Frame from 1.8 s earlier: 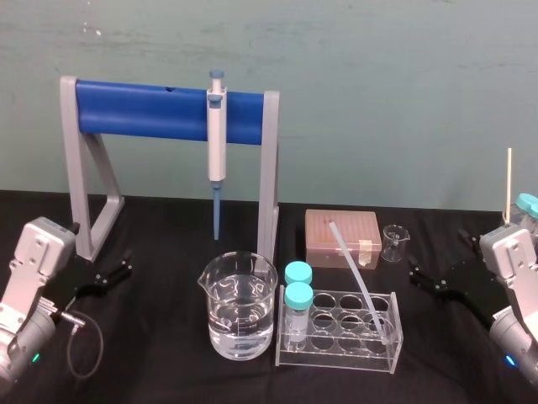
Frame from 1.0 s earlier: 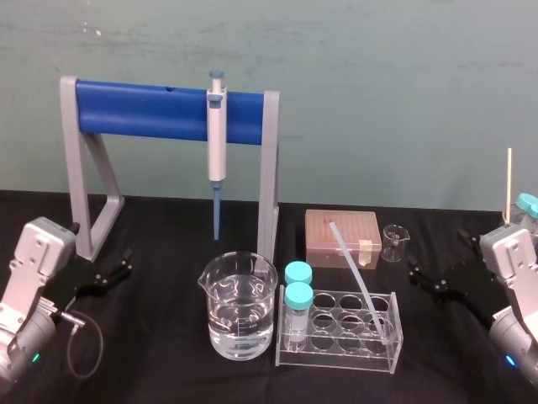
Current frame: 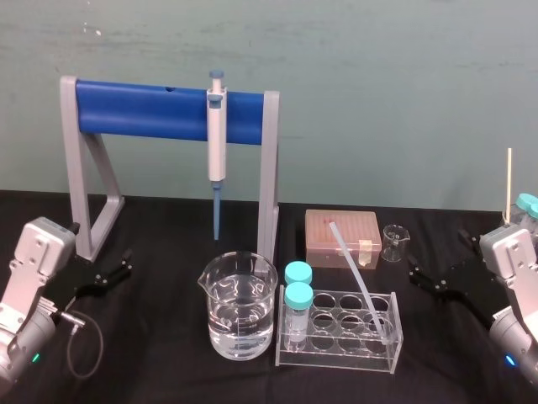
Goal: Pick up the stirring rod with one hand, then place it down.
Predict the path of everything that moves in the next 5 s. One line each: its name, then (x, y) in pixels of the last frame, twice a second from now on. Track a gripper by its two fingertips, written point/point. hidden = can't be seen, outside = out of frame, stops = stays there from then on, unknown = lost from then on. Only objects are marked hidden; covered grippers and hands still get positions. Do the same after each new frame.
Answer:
robot's right gripper: (410, 255)/(457, 232) (405, 241)/(453, 216) (369, 224)/(419, 187) (332, 235)/(374, 198) (329, 240)/(366, 208) (319, 250)/(352, 220) (317, 254)/(350, 225) (316, 255)/(350, 225) (320, 250)/(345, 228) (330, 244)/(339, 236) (335, 242)/(338, 239)

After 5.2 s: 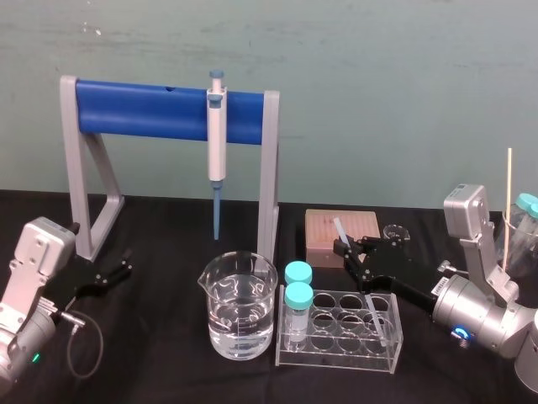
translucent white stirring rod: (361, 282) (367, 260) (382, 223) (399, 203) (405, 205) stops
robot's right gripper: (335, 242)/(338, 239) (343, 220)/(347, 217) (365, 178)/(369, 175) (391, 162)/(395, 159) (400, 163)/(405, 161) stops

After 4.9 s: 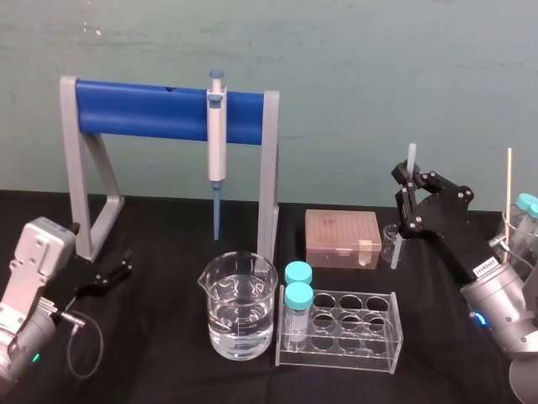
translucent white stirring rod: (403, 206) (403, 206) (390, 218) (383, 227) (379, 234) (379, 239) (379, 245) (375, 252) (374, 259) (374, 267) (373, 274)
robot's right gripper: (399, 164)/(403, 161) (398, 164)/(403, 161) (381, 177)/(386, 174) (370, 188)/(375, 185) (368, 193)/(373, 190) (369, 198)/(374, 195) (371, 202)/(375, 199) (364, 209)/(368, 207) (360, 222)/(364, 219) (358, 233)/(362, 230) (359, 232)/(362, 230)

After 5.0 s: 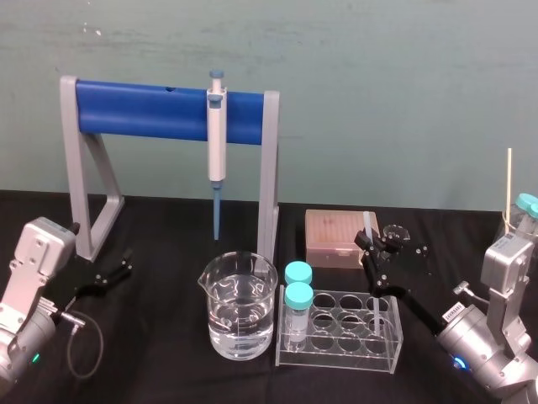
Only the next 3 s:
translucent white stirring rod: (373, 274) (368, 278) (364, 281) stops
robot's right gripper: (359, 232)/(362, 230) (350, 234)/(366, 223) (340, 240)/(375, 217) (337, 242)/(378, 216) (376, 205)/(427, 185) (401, 224)/(450, 218) (390, 239)/(437, 230)

